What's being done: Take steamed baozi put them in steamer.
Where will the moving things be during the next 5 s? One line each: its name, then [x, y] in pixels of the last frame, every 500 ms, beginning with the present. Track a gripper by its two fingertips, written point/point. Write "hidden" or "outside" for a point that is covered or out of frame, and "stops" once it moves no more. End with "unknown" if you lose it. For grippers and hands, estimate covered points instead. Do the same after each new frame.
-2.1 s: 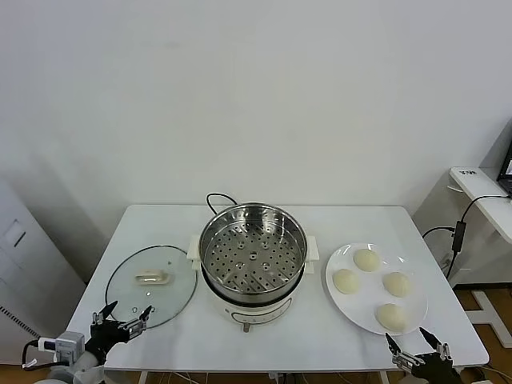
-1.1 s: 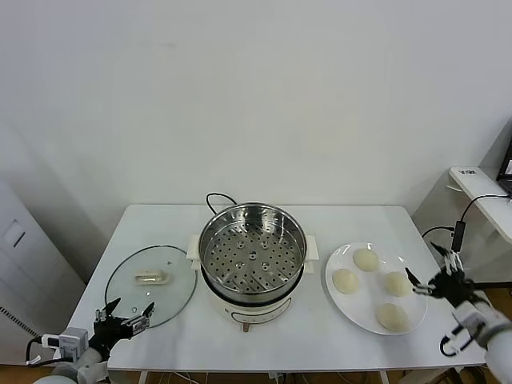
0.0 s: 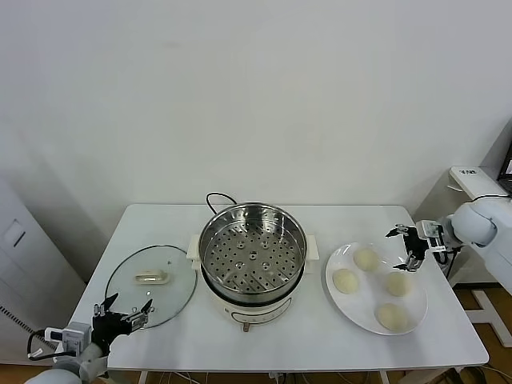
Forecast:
white baozi: [366, 259] [366, 259] [366, 259] [364, 258] [362, 238] [326, 194] [276, 196] [258, 218] [256, 232] stops
robot's right gripper: [387, 238]/[392, 267] [368, 242]/[376, 268] [362, 248]/[369, 269] [363, 252]/[367, 263] [357, 223]/[363, 235] [307, 186]/[317, 196] [260, 197]/[273, 204] [249, 220]/[262, 223] [246, 232]/[261, 236] [245, 222]/[273, 229] [276, 196]/[305, 210]

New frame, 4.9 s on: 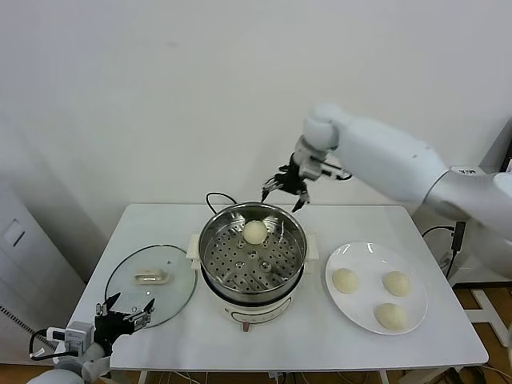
white baozi: [345, 281] [345, 281] [345, 281] [345, 281] [345, 281] [344, 280] [344, 256] [326, 223] [279, 210] [246, 228] [230, 245]
robot's right gripper: [268, 199]/[296, 212] [315, 200]/[337, 224] [338, 229]/[351, 256] [340, 249]/[350, 275] [341, 266]/[351, 292] [341, 274]/[346, 289] [342, 250]/[346, 264] [321, 210]/[324, 225] [273, 208]/[274, 222] [244, 226]/[243, 240] [230, 241]/[229, 255]

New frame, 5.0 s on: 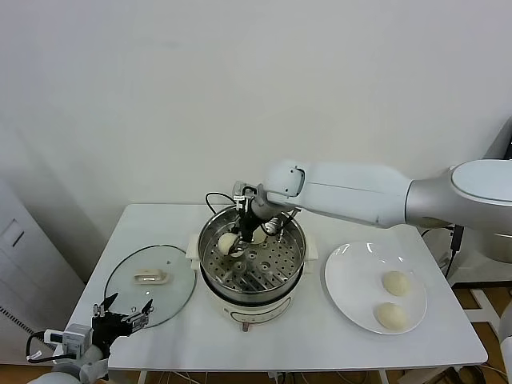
white baozi: [392, 316] [392, 316] [392, 316] [392, 316] [392, 316] [392, 316] [392, 316] [391, 316] [380, 288] [339, 240] [280, 225]
robot's right gripper: [230, 241]/[229, 255] [229, 239]/[227, 263] [258, 217]/[258, 245] [334, 224]/[341, 253] [373, 261]/[386, 290] [386, 288]/[403, 318] [385, 298]/[401, 327] [387, 307]/[396, 325] [380, 284]/[387, 300] [330, 207]/[338, 222] [266, 212]/[280, 224]

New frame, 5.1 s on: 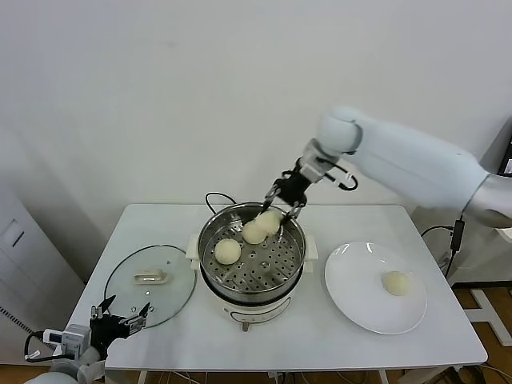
white baozi: [268, 222] [254, 262] [250, 277] stops
white baozi: [397, 283] [397, 283] [397, 283] [397, 283] [397, 283] [397, 283] [397, 283] [397, 283] [396, 283] [395, 283] [389, 264]
robot's right gripper: [257, 220]/[272, 231] [242, 262]/[261, 266] [238, 277]/[256, 278] [233, 276]/[263, 277] [249, 224]/[279, 236] [326, 199]/[347, 222] [385, 221]/[401, 247] [395, 250]/[410, 276] [392, 263]/[406, 289] [390, 275]/[398, 291] [396, 272]/[401, 284]

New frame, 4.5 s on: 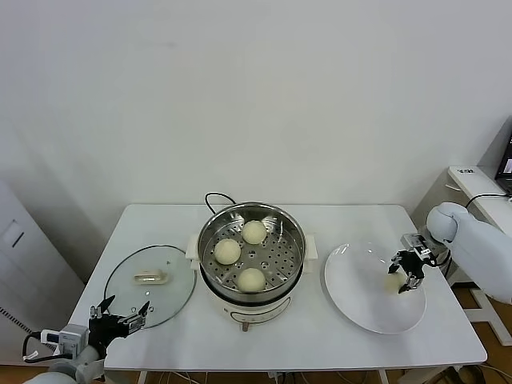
white baozi: [395, 283] [389, 264] [373, 242] [326, 220] [294, 224] [282, 242] [278, 256] stops
robot's left gripper: [116, 296]/[149, 301] [114, 296]/[147, 301] [114, 295]/[147, 300] [114, 296]/[147, 301] [115, 295]/[148, 301] [114, 295]/[147, 300] [114, 295]/[147, 300] [111, 297]/[144, 302] [112, 295]/[145, 299] [114, 290]/[148, 296] [108, 275]/[137, 293]
robot's right gripper: [390, 275]/[398, 291] [396, 272]/[401, 284] [371, 234]/[375, 246] [321, 213]/[322, 225] [291, 220]/[291, 232] [281, 239]/[281, 251] [278, 247]/[278, 266] [278, 224]/[274, 251] [288, 175]/[272, 196] [343, 176]/[318, 186] [396, 234]/[367, 236]

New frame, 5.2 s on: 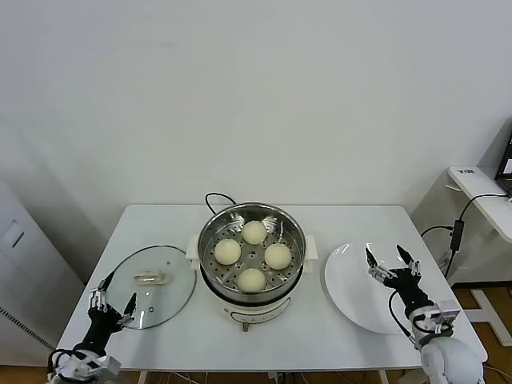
glass lid with cream handle: [151, 286] [151, 286] [151, 286] [151, 286] [149, 286] [142, 275] [131, 243] [142, 231] [175, 232] [210, 234] [237, 240]
robot's left gripper: [114, 272]/[137, 293] [133, 275]/[143, 294] [144, 266]/[150, 284] [145, 255]/[151, 272] [146, 256]/[150, 267] [142, 254]/[143, 255] [120, 219]/[121, 221] [138, 200]/[138, 202] [170, 204]/[171, 206] [206, 204]/[206, 206] [235, 209]/[235, 211]
robot's right gripper: [397, 247]/[367, 249] [396, 262]/[366, 264] [393, 267]/[364, 269] [391, 269]/[361, 272] [389, 269]/[359, 272] [385, 266]/[356, 270] [387, 263]/[357, 267] [395, 264]/[365, 268] [401, 264]/[371, 268] [406, 266]/[376, 270] [408, 268]/[377, 272]

